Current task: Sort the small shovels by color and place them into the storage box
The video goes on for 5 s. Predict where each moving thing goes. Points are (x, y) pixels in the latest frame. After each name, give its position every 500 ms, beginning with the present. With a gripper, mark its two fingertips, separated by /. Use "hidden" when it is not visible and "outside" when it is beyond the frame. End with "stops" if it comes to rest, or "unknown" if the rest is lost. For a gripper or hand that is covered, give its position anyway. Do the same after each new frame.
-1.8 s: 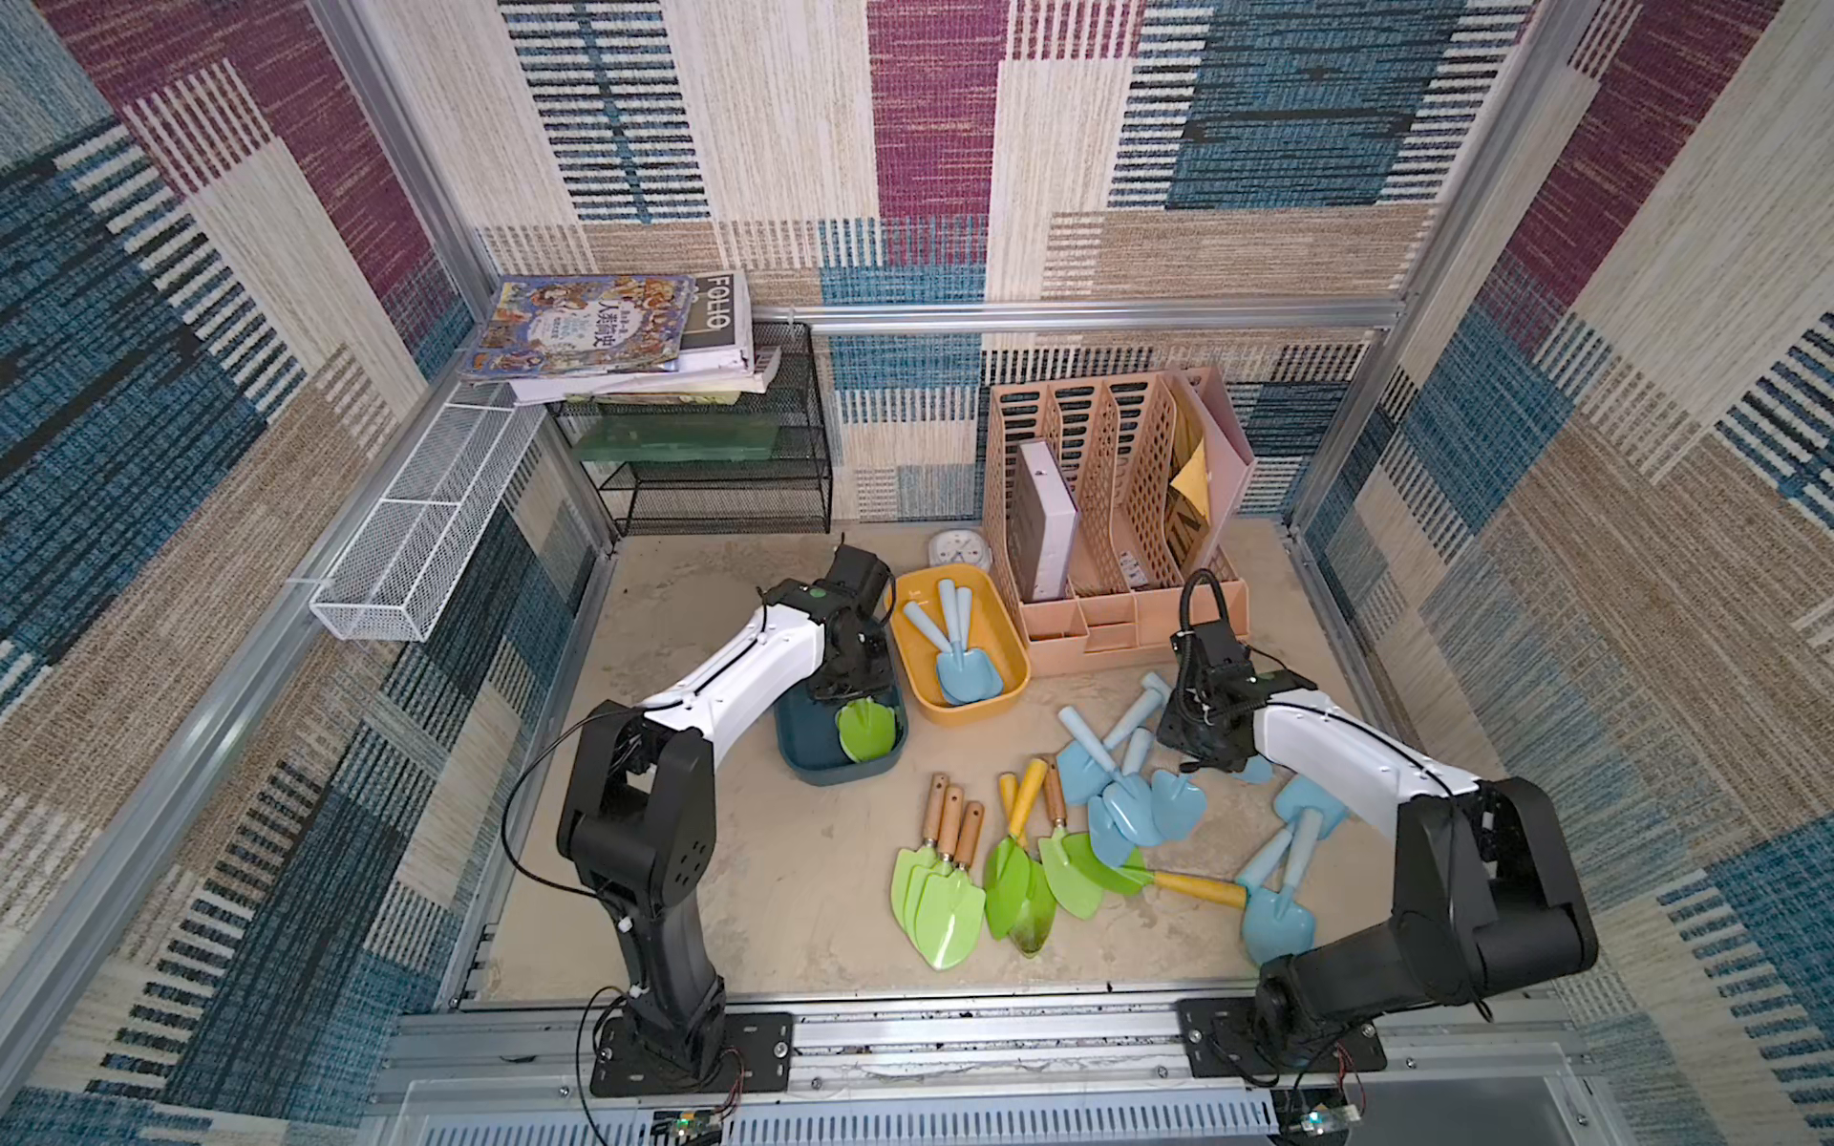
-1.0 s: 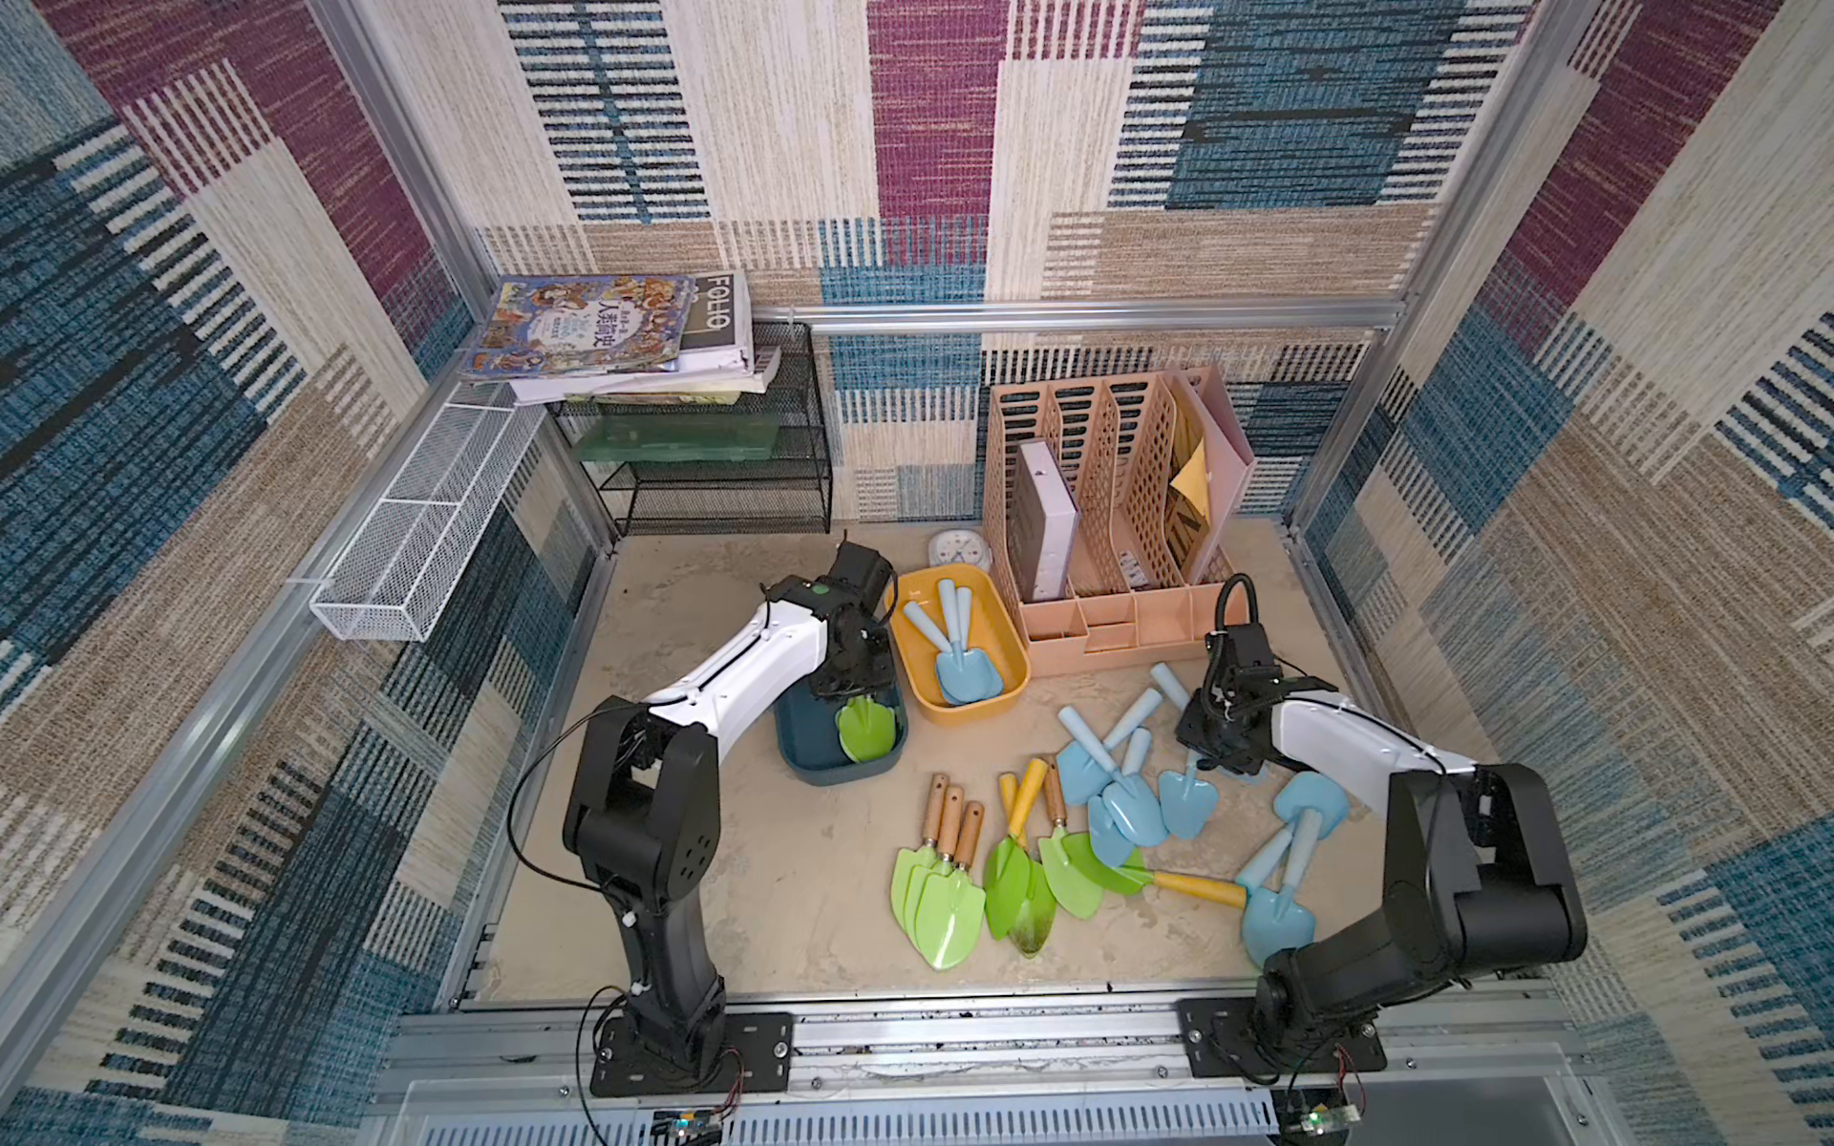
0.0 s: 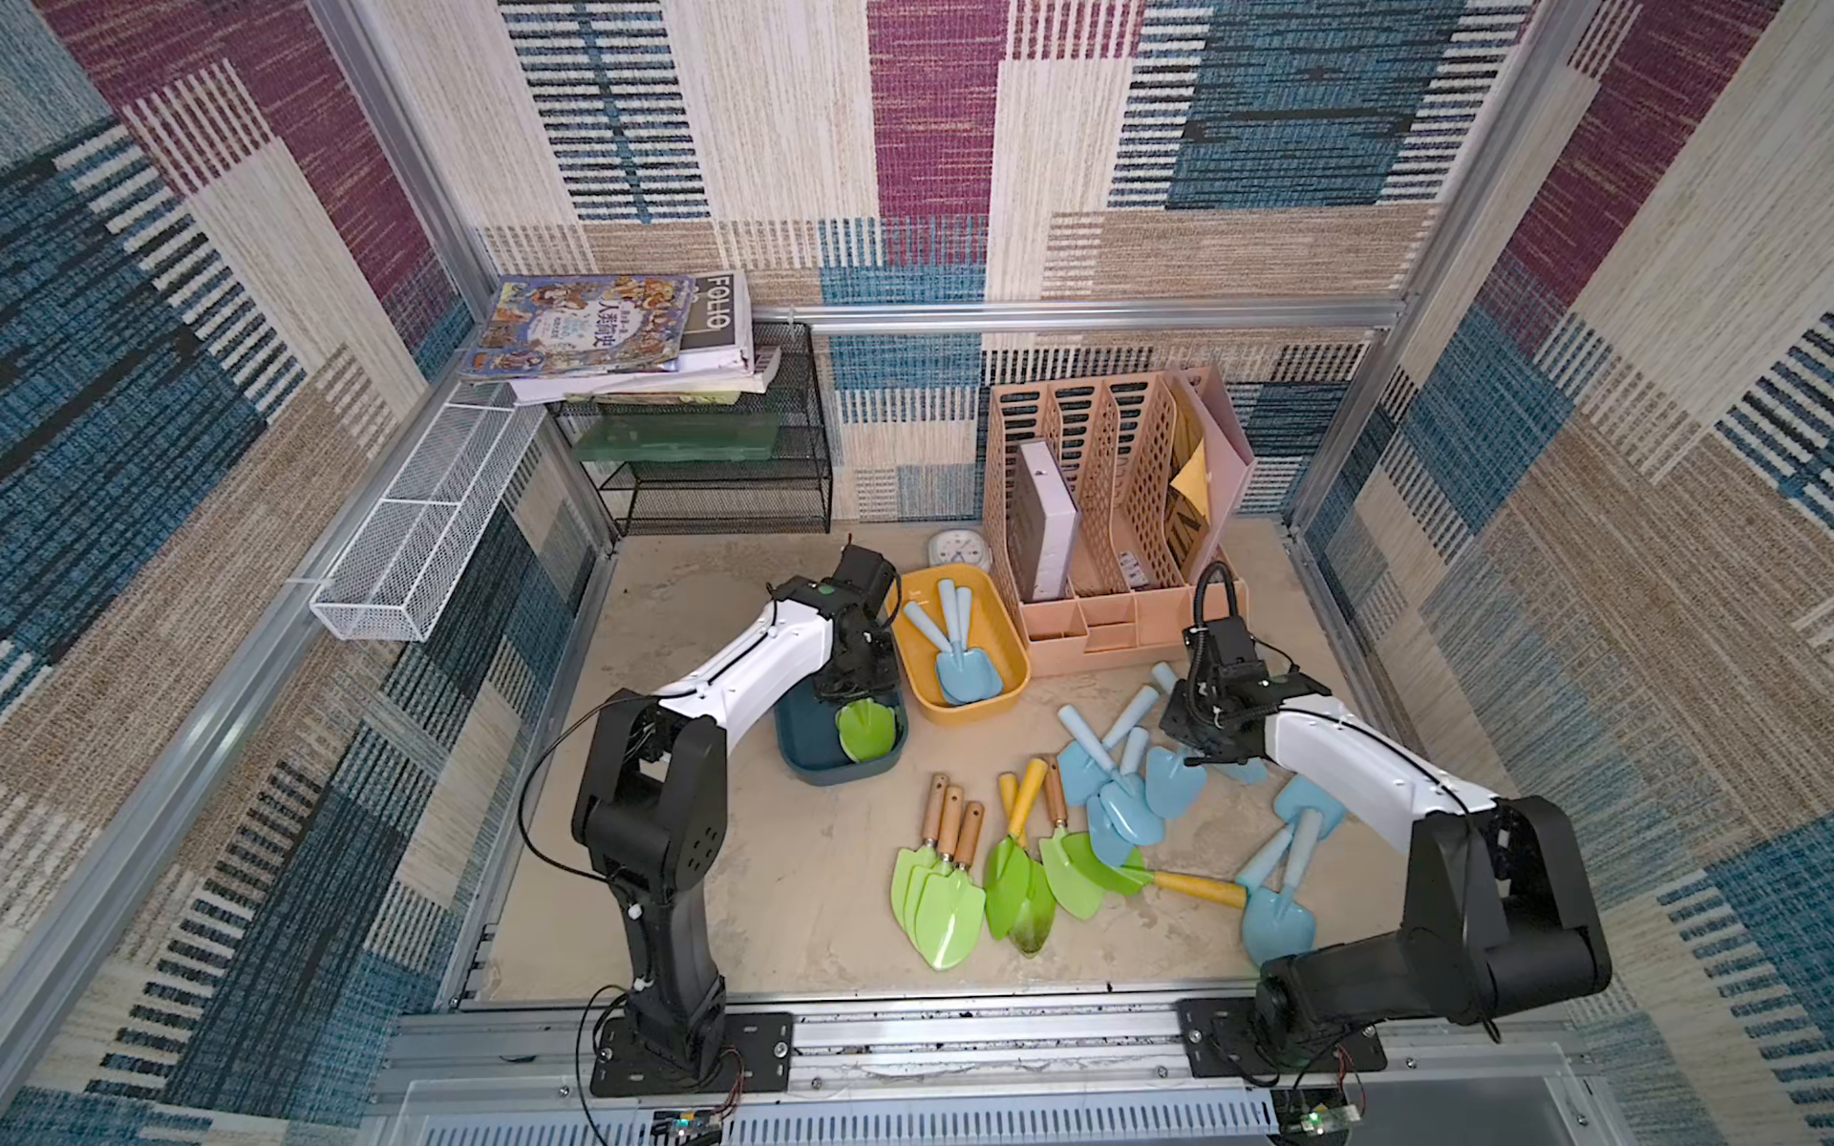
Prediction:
light blue shovel: (1178, 756) (1078, 659) (990, 608) (969, 639) stops
green shovel with wooden handle: (920, 862) (920, 862) (920, 862) (920, 862) (920, 862) (920, 862) (920, 862) (917, 862) (900, 850) (870, 787) (840, 725)
robot's left gripper: (857, 696)/(885, 688) (853, 700)/(882, 693) (830, 717)/(860, 710) (815, 730)/(845, 724) (822, 737)/(856, 733) (883, 767)/(918, 772) (912, 798)/(940, 805) (912, 815)/(940, 821) (920, 825)/(932, 828) (935, 786)/(950, 790) (887, 675)/(903, 678)
robot's right gripper: (1183, 723)/(1196, 729) (1082, 623)/(1096, 625) (965, 566)/(977, 565) (953, 607)/(964, 605) (953, 616)/(977, 613) (984, 585)/(1012, 582) (1030, 619)/(1059, 618) (1044, 624)/(1072, 624) (1051, 629)/(1080, 629) stops

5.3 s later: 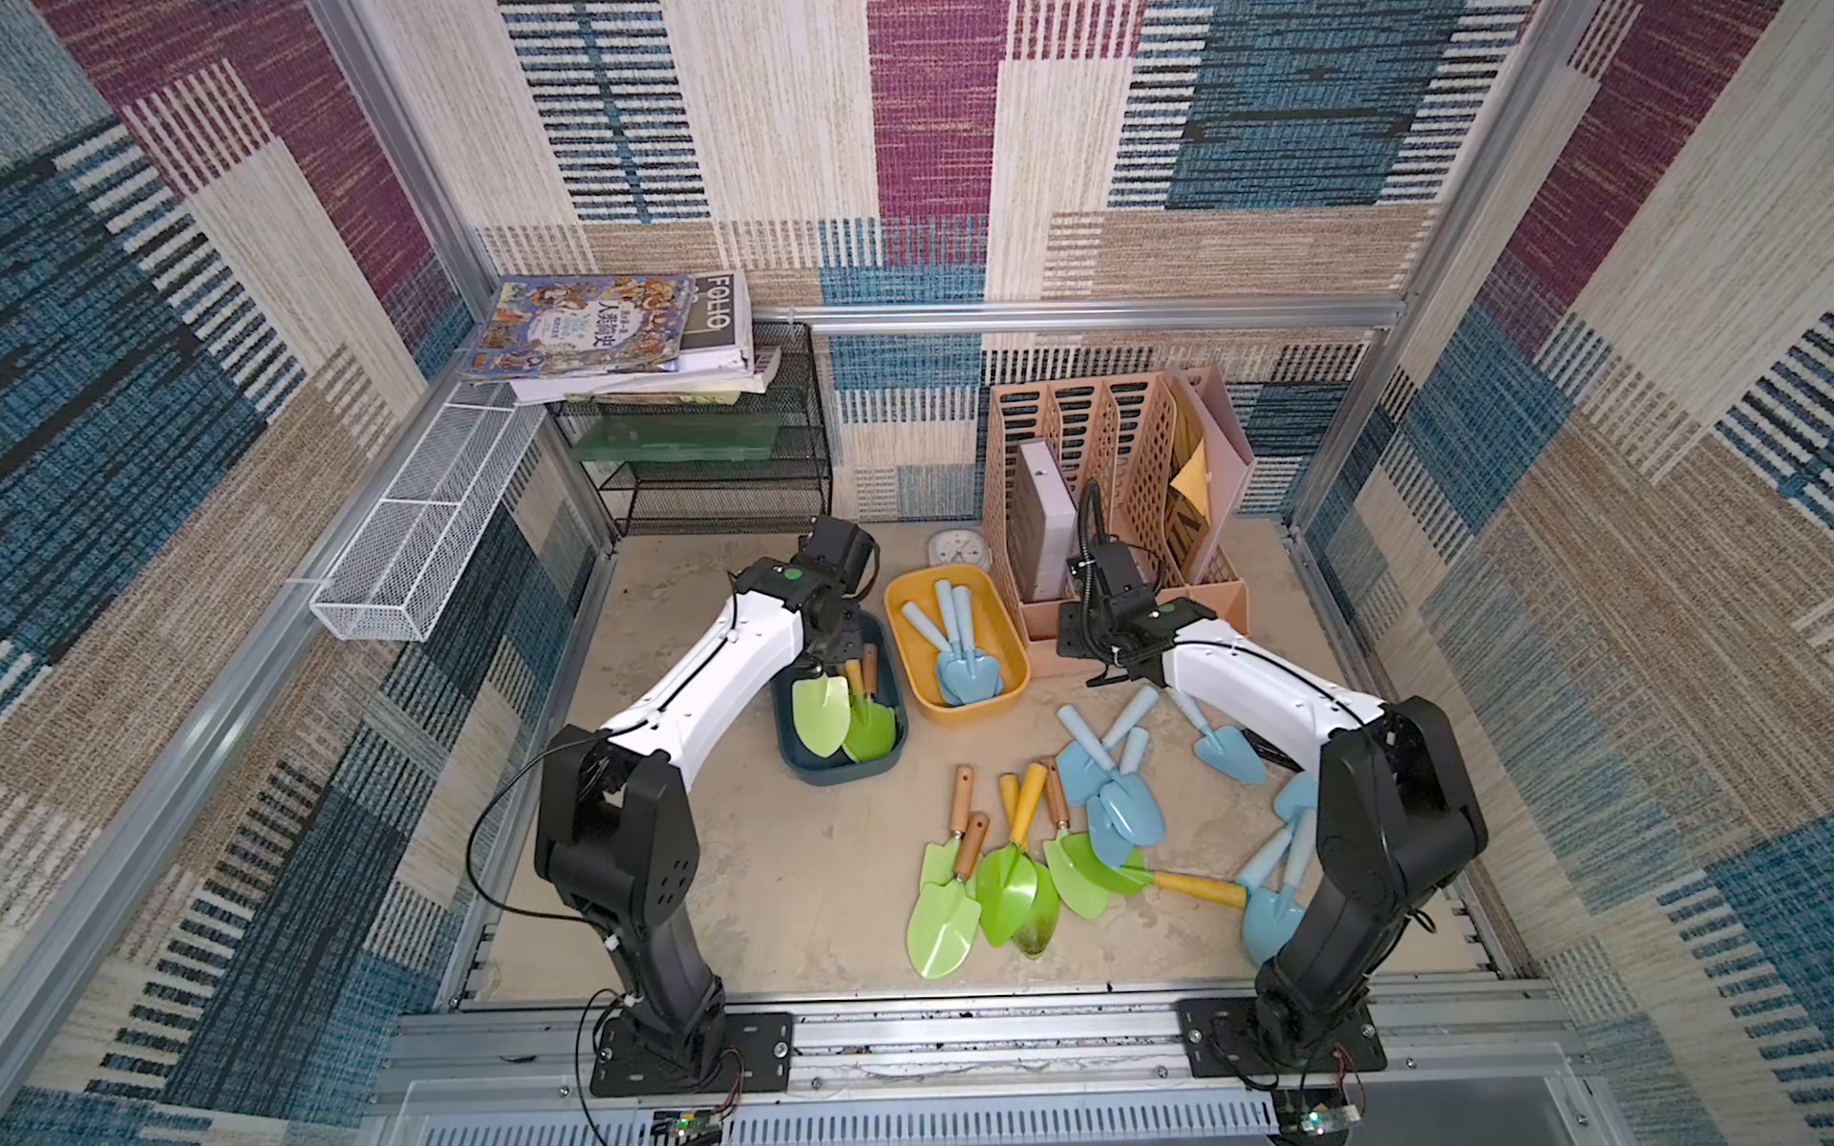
light blue shovel: (1212, 731) (1212, 731) (1212, 731) (1212, 731) (1212, 731) (1212, 732) (1189, 735) (1162, 700) (1120, 663) (1053, 660) (987, 657)
green shovel with wooden handle: (822, 688) (819, 713) (817, 728) stops
robot's left gripper: (811, 647)/(826, 646) (806, 666)/(820, 664) (803, 655)/(836, 650) (816, 696)/(850, 688) (822, 696)/(856, 687) (824, 700)/(857, 692) (828, 702)/(859, 694) (832, 704)/(862, 696) (829, 708)/(860, 700) (811, 723)/(843, 715) (799, 731)/(832, 723)
robot's right gripper: (1069, 625)/(1097, 627) (1082, 634)/(1110, 637) (1105, 651)/(1134, 655) (1136, 693)/(1164, 701) (1190, 712)/(1218, 726) (1178, 701)/(1214, 712) (1170, 717)/(1184, 721) (1180, 705)/(1193, 709) (1069, 599)/(1081, 600) (946, 588)/(956, 586) (946, 631)/(956, 629)

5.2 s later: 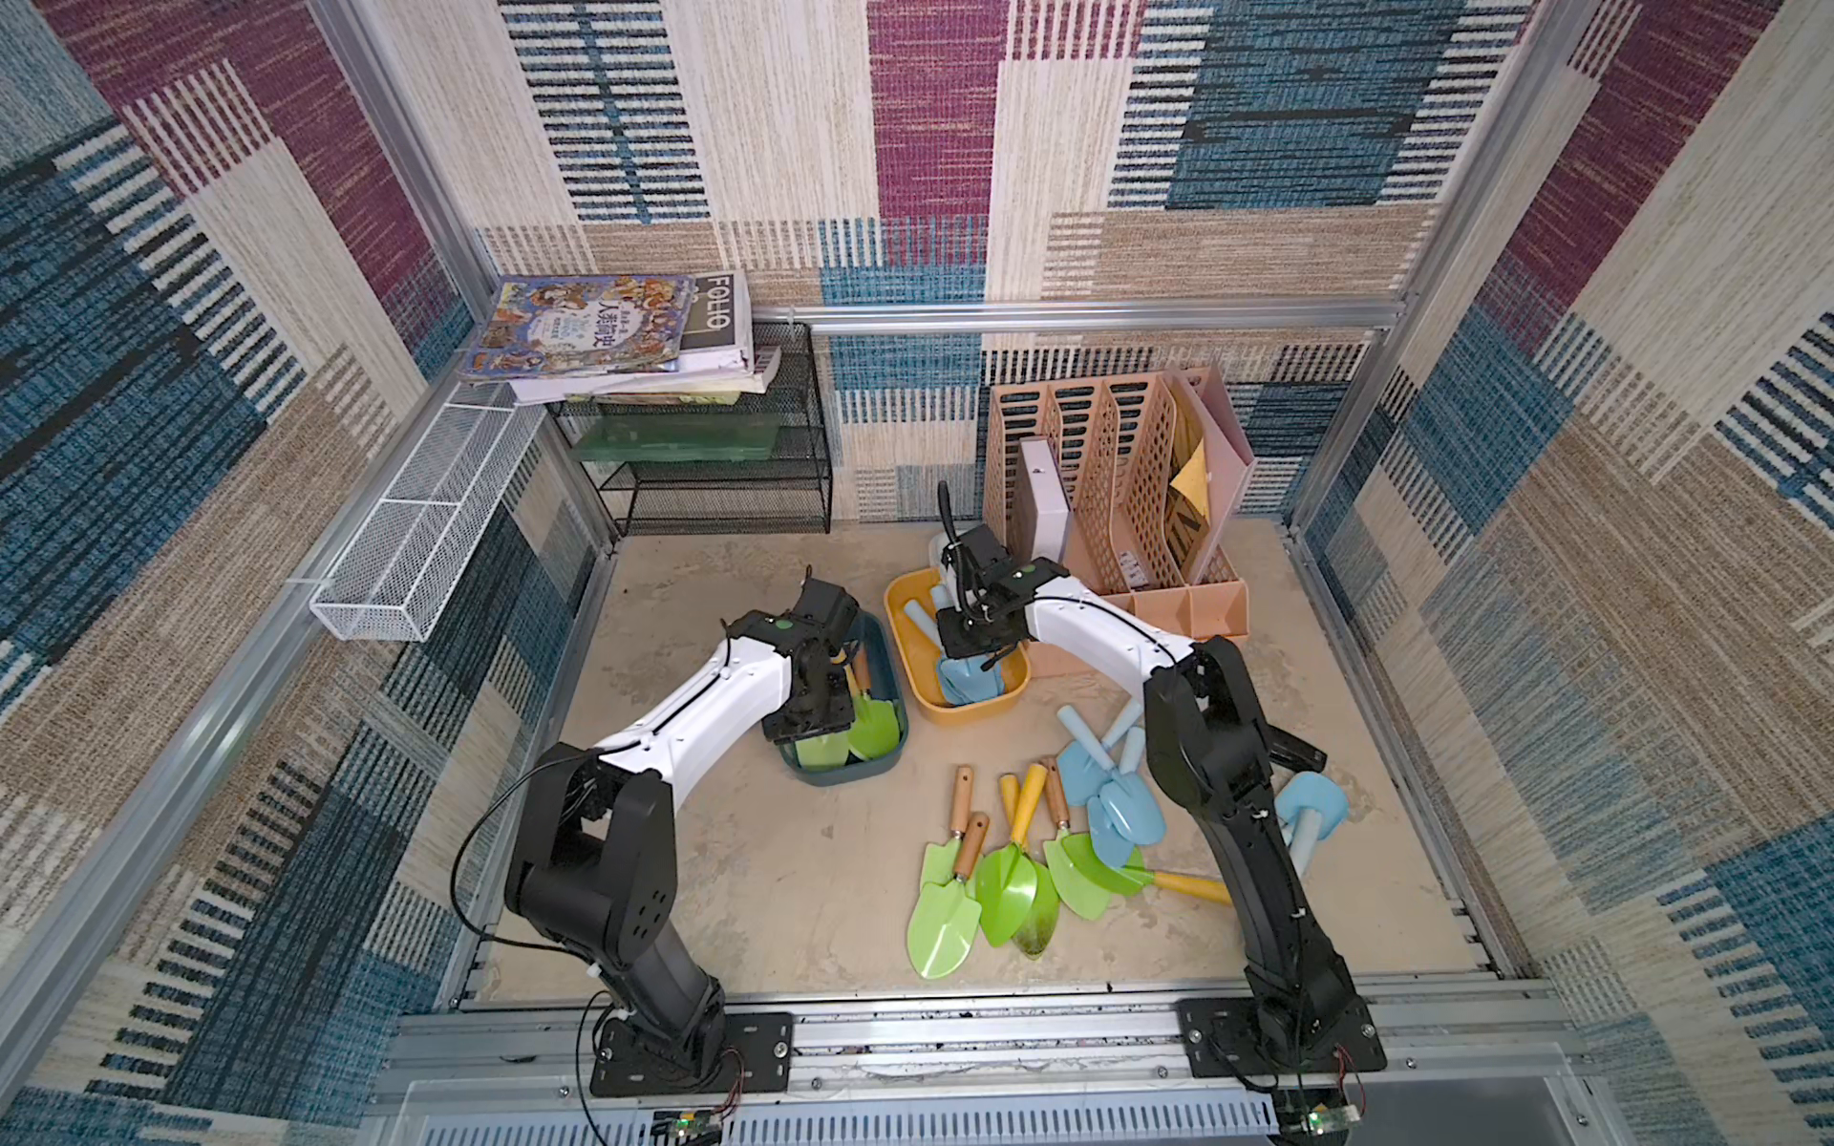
green shovel with wooden handle: (949, 854) (949, 854) (949, 854) (949, 854) (949, 854) (928, 848) (930, 793) (877, 726) (856, 696) (857, 711) (857, 713)
robot's left gripper: (798, 731)/(832, 723) (838, 737)/(876, 733) (929, 789)/(967, 800) (946, 821)/(980, 834) (940, 803)/(971, 813) (953, 800)/(965, 804) (955, 738)/(969, 744) (872, 633)/(887, 634) (843, 648)/(856, 645) (848, 650)/(876, 642) (833, 664)/(863, 655)
robot's right gripper: (948, 644)/(961, 641) (992, 575)/(1025, 572) (1052, 612)/(1086, 615) (1082, 632)/(1117, 636) (1086, 638)/(1121, 641) (1094, 639)/(1128, 644) (1092, 641)/(1126, 646) (1086, 629)/(1119, 634) (1089, 633)/(1123, 637) (1103, 645)/(1138, 649) (1124, 674)/(1159, 681)

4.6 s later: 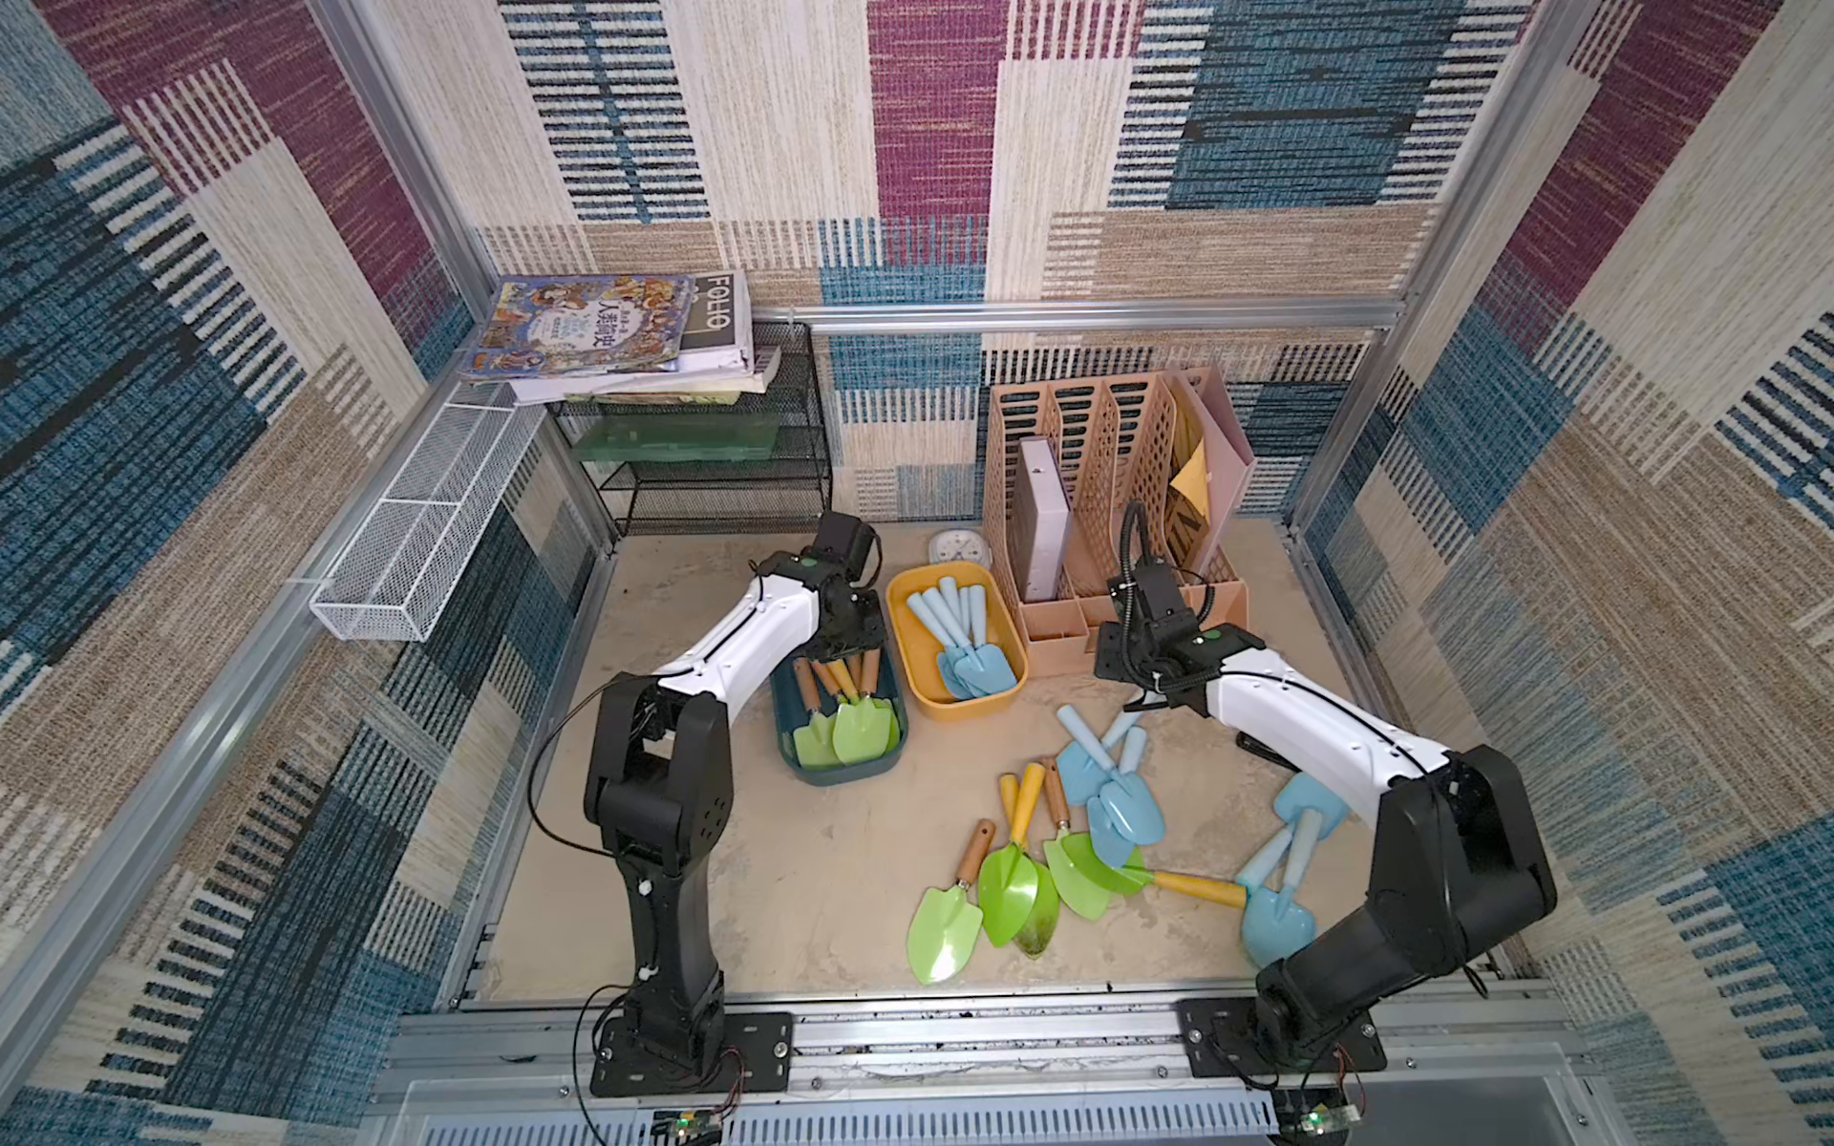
light blue shovel: (1132, 794) (1132, 794) (1132, 794) (1132, 794) (1158, 785) (1155, 794) (1186, 776) (1089, 662) (1000, 613) (982, 641) (980, 647)
robot's left gripper: (847, 648)/(875, 639) (833, 674)/(863, 664) (839, 674)/(869, 665) (840, 677)/(870, 668) (840, 678)/(871, 668) (841, 680)/(872, 671) (844, 681)/(874, 672) (841, 683)/(872, 675) (824, 688)/(857, 680) (812, 693)/(846, 686) (832, 702)/(872, 697)
robot's right gripper: (1107, 647)/(1141, 651) (1128, 684)/(1163, 692) (1134, 719)/(1163, 731) (1124, 751)/(1150, 761) (1150, 733)/(1165, 739) (1164, 727)/(1181, 730) (1197, 701)/(1215, 704) (1089, 588)/(1107, 588) (990, 550)/(1005, 549) (967, 578)/(981, 575) (960, 571)/(993, 566)

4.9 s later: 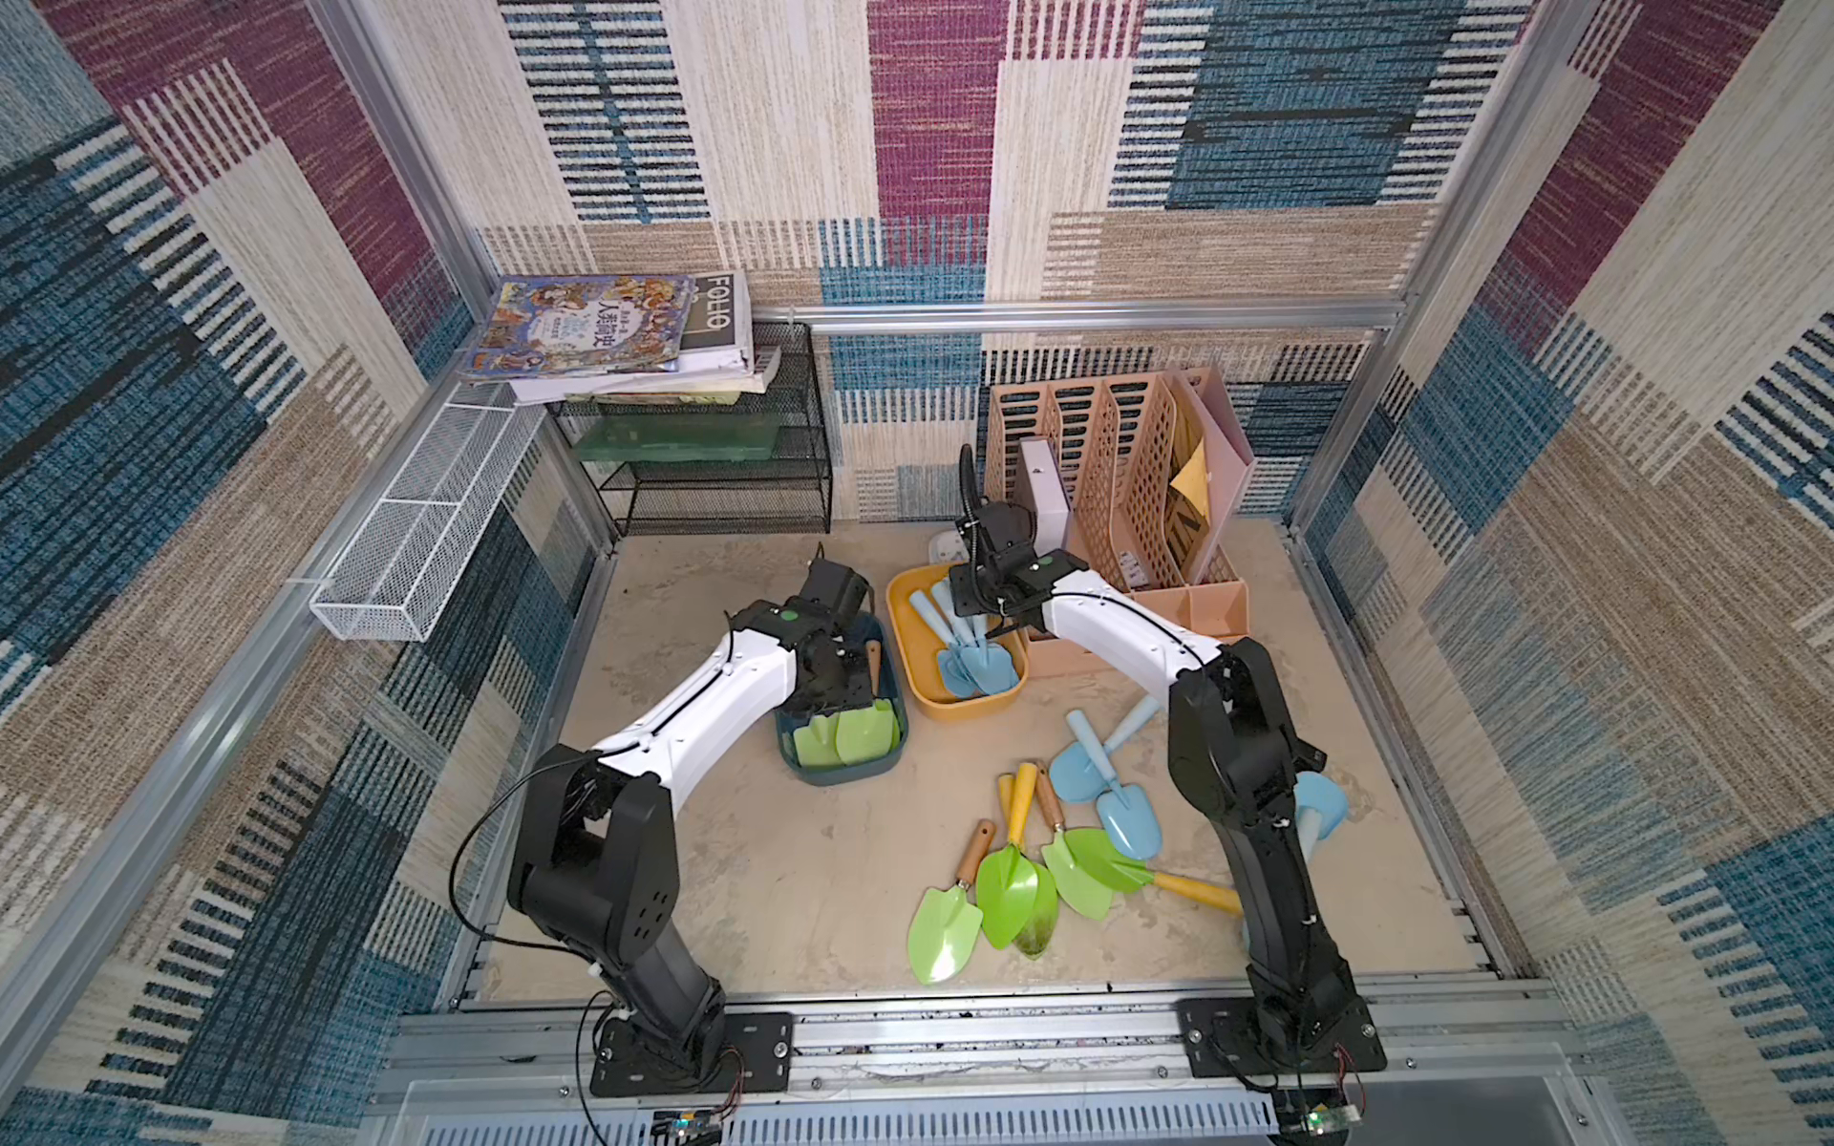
green shovel with wooden handle: (1072, 854) (1072, 854) (1072, 854) (1072, 854) (1072, 854) (1072, 854) (1063, 845) (1031, 818) (1023, 774) (903, 675) (875, 695)
green shovel with wooden handle: (951, 911) (951, 911) (951, 911) (951, 911) (951, 911) (947, 914) (938, 917) (913, 920) stops
green shovel with yellow handle: (1009, 868) (1009, 868) (1009, 868) (1009, 868) (1007, 870) (1006, 874) (999, 876) (962, 874) stops
robot's left gripper: (824, 701)/(861, 695) (911, 744)/(949, 753) (970, 792)/(1007, 812) (1005, 798)/(1040, 819) (1043, 802)/(1074, 820) (1034, 811)/(1064, 825) (1038, 799)/(1064, 809) (1047, 788)/(1054, 791) (1044, 742)/(1057, 747) (899, 632)/(913, 632) (866, 673)/(879, 672)
robot's right gripper: (958, 585)/(987, 580) (1010, 560)/(1045, 559) (1071, 611)/(1107, 614) (1091, 658)/(1127, 661) (1119, 683)/(1156, 689) (1142, 695)/(1179, 703) (1154, 705)/(1192, 714) (1155, 705)/(1193, 715) (1155, 700)/(1192, 710) (1135, 675)/(1172, 682) (1133, 665)/(1170, 672)

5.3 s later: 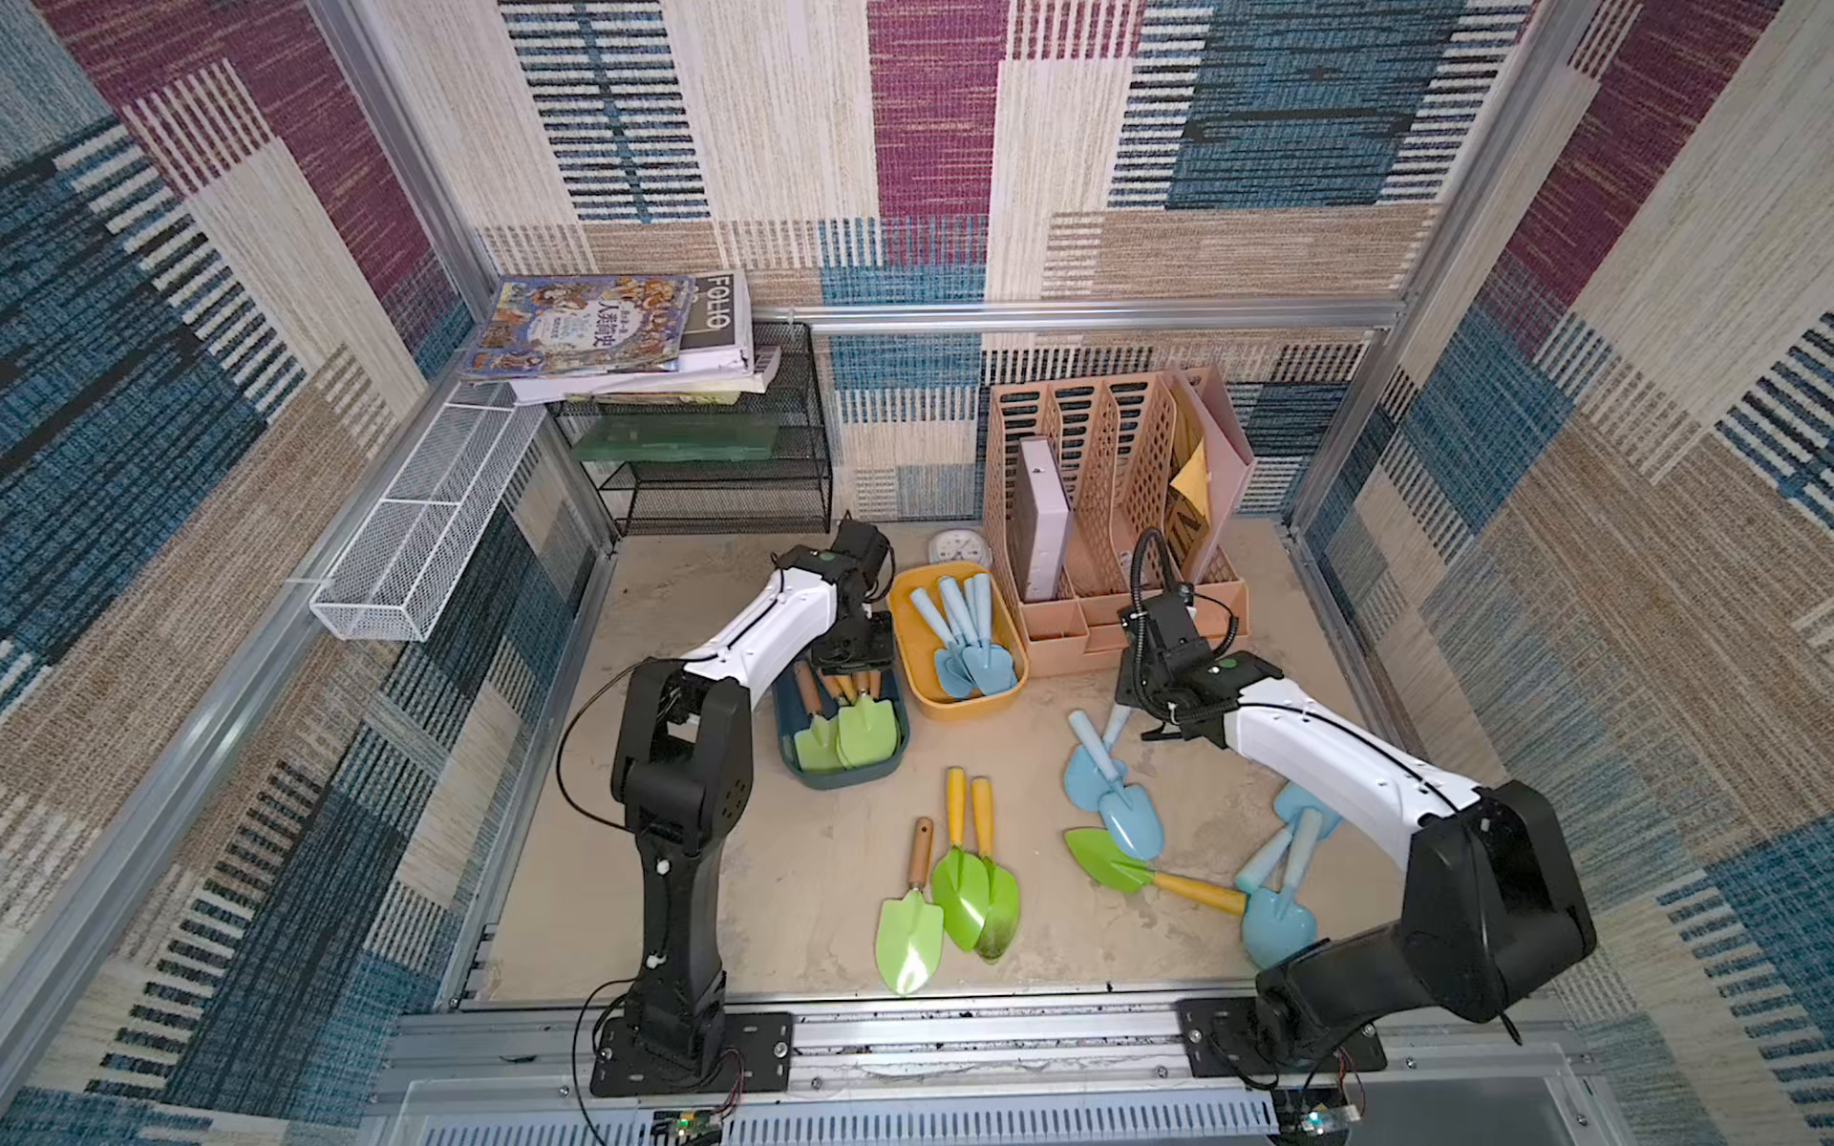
light blue shovel: (1100, 751) (1100, 751) (1100, 751) (1099, 752) (1096, 744) (1093, 707) (1095, 670) (1054, 625) (956, 632) (939, 637) (934, 642)
robot's left gripper: (853, 670)/(885, 666) (837, 653)/(869, 644) (839, 662)/(871, 653) (832, 670)/(865, 661) (831, 673)/(863, 663) (832, 677)/(864, 668) (830, 682)/(863, 673) (830, 680)/(862, 671) (816, 681)/(850, 673) (801, 687)/(836, 679) (800, 688)/(835, 680)
robot's right gripper: (1135, 672)/(1172, 678) (1143, 694)/(1180, 705) (1125, 692)/(1159, 704) (1100, 710)/(1121, 717) (1100, 703)/(1112, 708) (1103, 644)/(1116, 648) (1095, 617)/(1108, 620) (1048, 573)/(1062, 573) (931, 583)/(943, 580) (896, 598)/(907, 593) (907, 598)/(913, 595)

